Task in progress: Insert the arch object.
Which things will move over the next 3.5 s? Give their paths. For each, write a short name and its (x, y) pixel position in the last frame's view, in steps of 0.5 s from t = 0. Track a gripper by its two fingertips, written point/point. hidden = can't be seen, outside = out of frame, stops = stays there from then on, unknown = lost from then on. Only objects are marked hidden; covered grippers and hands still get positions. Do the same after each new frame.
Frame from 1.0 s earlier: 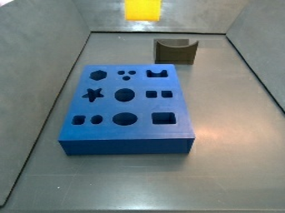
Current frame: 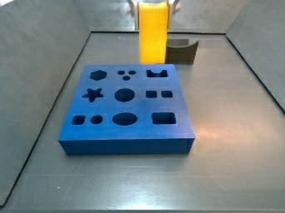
yellow arch block: (153, 33) (153, 51) (157, 54) (158, 53) (158, 53) (157, 55) (155, 64) (153, 72)
gripper: (162, 28)/(142, 29) (163, 45)/(145, 46) (168, 48)/(151, 49) (165, 48)/(148, 48) (166, 48)/(149, 48) (166, 49)/(149, 49) (162, 63)/(146, 63) (161, 69)/(145, 69)

